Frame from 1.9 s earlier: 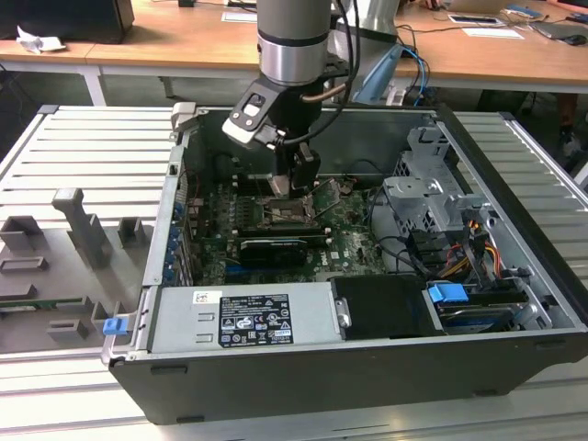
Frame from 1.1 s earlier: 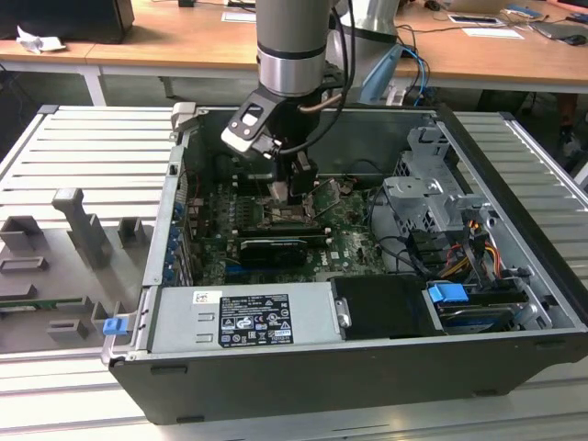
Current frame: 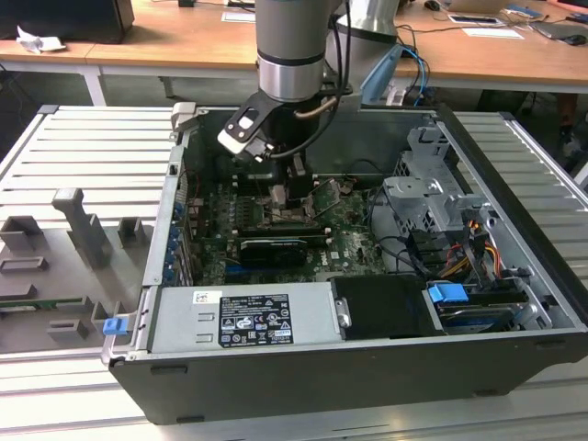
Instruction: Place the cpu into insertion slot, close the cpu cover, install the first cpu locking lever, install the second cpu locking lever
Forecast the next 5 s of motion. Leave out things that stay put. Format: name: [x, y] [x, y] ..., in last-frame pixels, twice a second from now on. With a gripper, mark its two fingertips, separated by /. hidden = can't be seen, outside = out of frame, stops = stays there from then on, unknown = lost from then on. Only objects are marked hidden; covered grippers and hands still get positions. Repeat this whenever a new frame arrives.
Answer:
silver CPU chip: [282, 195] [282, 197] [282, 199] [282, 201] [282, 203] [283, 203] [284, 203] stops

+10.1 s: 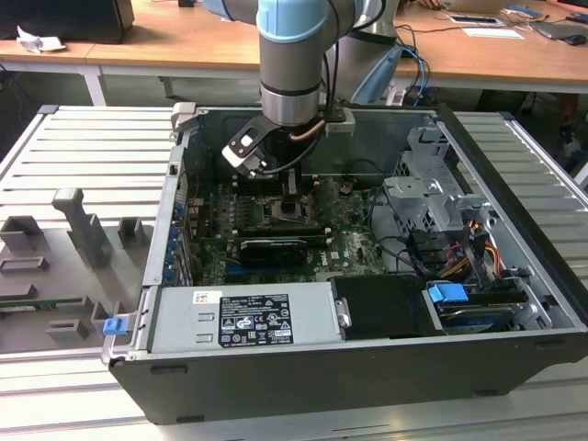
black robot gripper: [288, 210]/[288, 204] [288, 209]/[288, 204] [288, 208]/[288, 204] [288, 207]/[288, 203] [288, 206]/[288, 201] [291, 202]/[291, 198] [293, 198]/[293, 193] [294, 195]/[294, 191] [295, 192]/[295, 188] [296, 190]/[296, 185] [297, 187]/[297, 182]

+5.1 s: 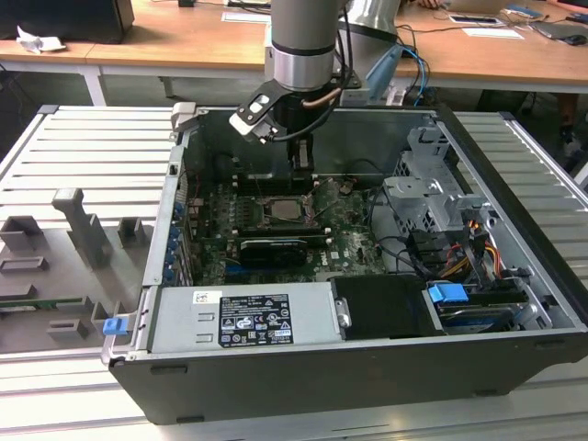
black robot gripper: [298, 186]/[298, 182] [301, 181]/[301, 177] [303, 180]/[303, 175] [309, 179]/[309, 175] [315, 180]/[315, 175] [321, 180]/[320, 176] [326, 181]/[325, 176] [331, 181]/[330, 177] [336, 182]/[335, 177] [339, 183]/[338, 178] [342, 183]/[341, 179]

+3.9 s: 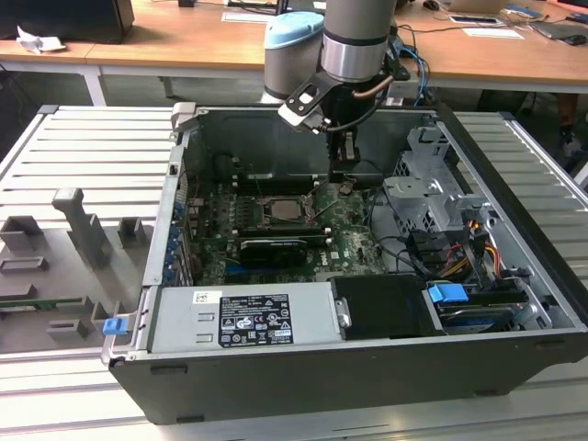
metal CPU socket cover: [322, 198] [322, 198] [322, 198] [322, 198] [322, 198] [321, 197] [321, 197] [321, 197] [320, 197] [315, 196] [310, 196]
black robot gripper: [335, 182]/[334, 177] [338, 183]/[337, 178] [341, 183]/[340, 179] [344, 184]/[343, 179] [347, 185]/[346, 180] [346, 186]/[346, 181] [345, 188]/[345, 183] [344, 190]/[344, 185] [342, 191]/[341, 186] [333, 191]/[332, 186] [323, 191]/[322, 186]

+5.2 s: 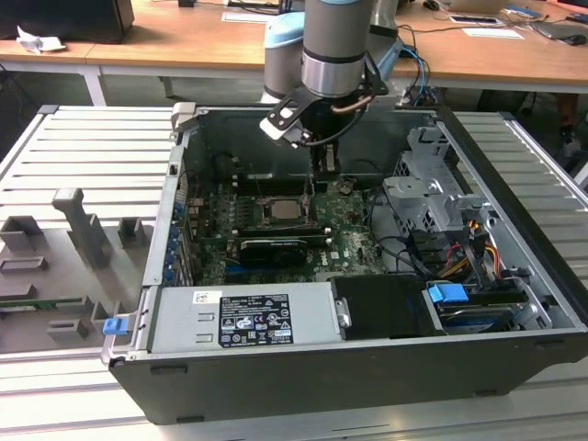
metal CPU socket cover: [308, 196] [302, 199] [297, 203] [292, 206] [287, 209] stops
black robot gripper: [320, 191]/[319, 186] [312, 193]/[311, 188] [305, 194]/[304, 190] [297, 196]/[297, 191] [289, 198]/[289, 193] [287, 196]/[287, 192] [287, 192]/[287, 187] [288, 185]/[288, 180] [288, 180]/[288, 175] stops

